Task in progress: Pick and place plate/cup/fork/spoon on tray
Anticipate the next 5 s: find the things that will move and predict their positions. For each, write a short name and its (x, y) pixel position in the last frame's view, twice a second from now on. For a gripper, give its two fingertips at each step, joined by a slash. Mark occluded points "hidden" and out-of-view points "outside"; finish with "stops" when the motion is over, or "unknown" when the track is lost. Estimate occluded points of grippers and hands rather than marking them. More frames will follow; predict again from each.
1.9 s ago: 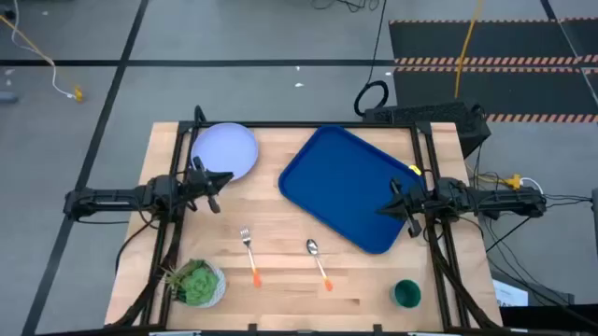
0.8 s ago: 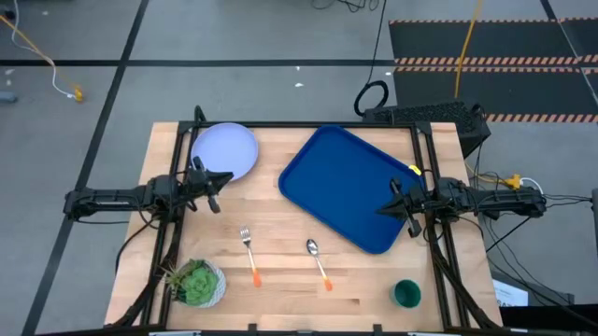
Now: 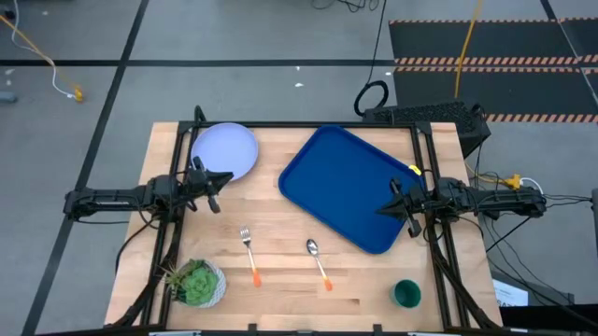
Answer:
robot's left gripper: (234, 174)/(235, 176) (234, 174)/(235, 176) (233, 172)/(234, 174) (231, 169)/(232, 171) (234, 179)/(234, 181) (247, 161)/(248, 163) (249, 150)/(249, 153) (253, 156)/(254, 159) (247, 161)/(248, 164) (242, 162)/(243, 164) (233, 168)/(237, 175)
robot's right gripper: (377, 212)/(377, 212) (377, 212)/(377, 212) (377, 212)/(377, 212) (377, 212)/(377, 212) (383, 207)/(383, 207) (398, 198)/(398, 198) (409, 179)/(409, 179) (363, 181)/(364, 176) (345, 192)/(346, 184) (347, 184)/(348, 176) (346, 189)/(347, 181)

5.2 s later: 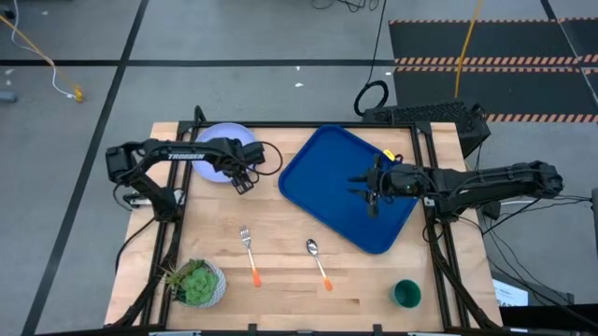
lavender plate: (224, 152) (224, 152) (225, 151) (264, 147) (295, 160) (332, 174) (343, 179) stops
robot's left gripper: (233, 167)/(240, 178) (238, 169)/(245, 181) (242, 175)/(242, 176) (271, 176)/(271, 176) (293, 192)/(293, 193) (325, 203)/(325, 203) (331, 205)/(331, 207) (335, 204)/(333, 210) (307, 183)/(304, 190) (288, 179)/(286, 186) (297, 203)/(293, 210)
robot's right gripper: (346, 189)/(347, 181) (347, 189)/(347, 182) (347, 189)/(348, 181) (357, 168)/(360, 161) (392, 151)/(396, 145) (393, 151)/(398, 145) (393, 151)/(398, 146) (393, 152)/(397, 146) (393, 153)/(397, 148) (391, 158)/(395, 152) (391, 159)/(395, 153)

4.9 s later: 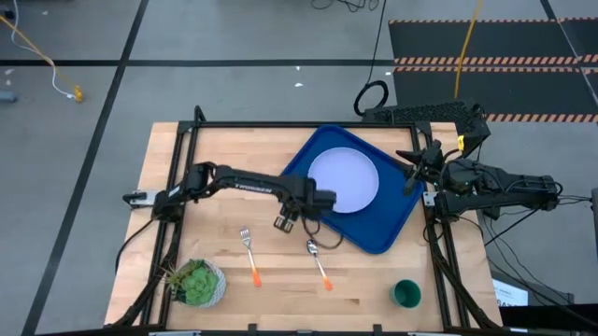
lavender plate: (343, 180) (343, 180) (328, 178) (312, 176) (309, 178) (308, 181) (307, 184) (310, 182) stops
blue tray: (352, 189) (352, 189) (334, 183) (317, 178) stops
robot's left gripper: (296, 205)/(292, 211) (299, 199)/(296, 206) (292, 201)/(291, 203) (274, 213)/(274, 217) (271, 234)/(271, 238) (269, 242)/(269, 246) (274, 225)/(274, 229) (295, 222)/(295, 226) (303, 225)/(303, 229) (285, 244)/(285, 248) (279, 244)/(279, 248)

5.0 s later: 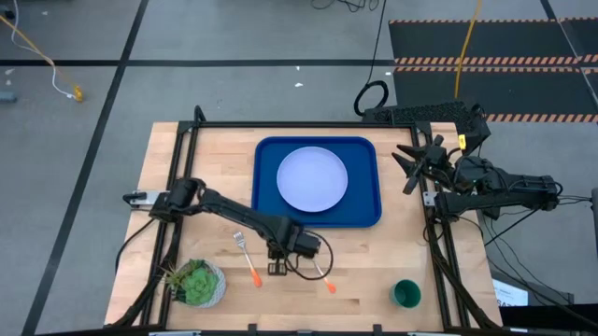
lavender plate: (312, 179) (312, 179) (308, 186) (303, 193) (300, 199) (301, 199) (303, 198) (308, 197) stops
blue tray: (316, 182) (316, 182) (311, 189) (307, 196) (304, 202) stops
robot's left gripper: (279, 244)/(279, 248) (286, 202)/(286, 207) (269, 220)/(269, 224) (261, 237)/(262, 241) (261, 224)/(261, 228) (258, 208)/(259, 212) (266, 203)/(267, 206) (267, 192)/(268, 196) (305, 169)/(306, 173) (307, 189)/(307, 194) (304, 196)/(304, 200)
robot's right gripper: (392, 153)/(396, 147) (392, 154)/(396, 147) (392, 154)/(396, 148) (392, 153)/(396, 147) (392, 153)/(396, 147) (392, 153)/(396, 147) (392, 153)/(396, 147) (391, 155)/(396, 148) (370, 187)/(371, 180) (393, 234)/(395, 227) (401, 273)/(407, 264)

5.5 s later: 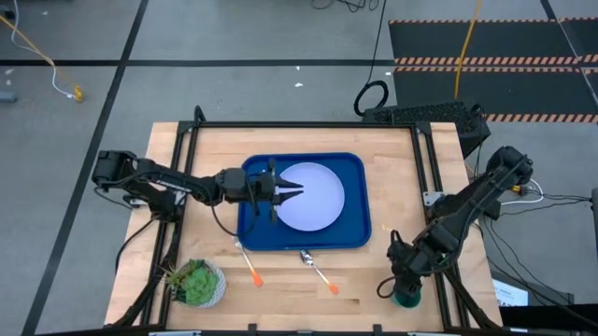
green cup: (406, 293) (406, 282) (406, 272) (397, 246) (375, 200) (356, 160) (350, 152) (348, 157) (348, 160) stops
robot's right gripper: (410, 290)/(417, 278) (415, 280)/(419, 275) (414, 278)/(414, 277) (412, 242)/(412, 242) (374, 191)/(374, 191) (365, 153)/(365, 153) (359, 148)/(359, 148) (357, 152)/(357, 152) (356, 155)/(356, 155) stops

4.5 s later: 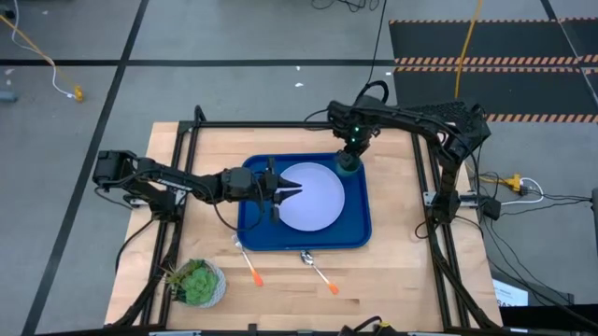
robot's right gripper: (356, 159)/(356, 159) (356, 159)/(358, 156) (356, 151)/(361, 146) (344, 174)/(347, 167) (348, 217)/(347, 208) (334, 228)/(331, 218) (329, 232)/(327, 223) (329, 238)/(327, 228) (327, 245)/(324, 236) (333, 211)/(333, 200) (362, 173)/(369, 165)

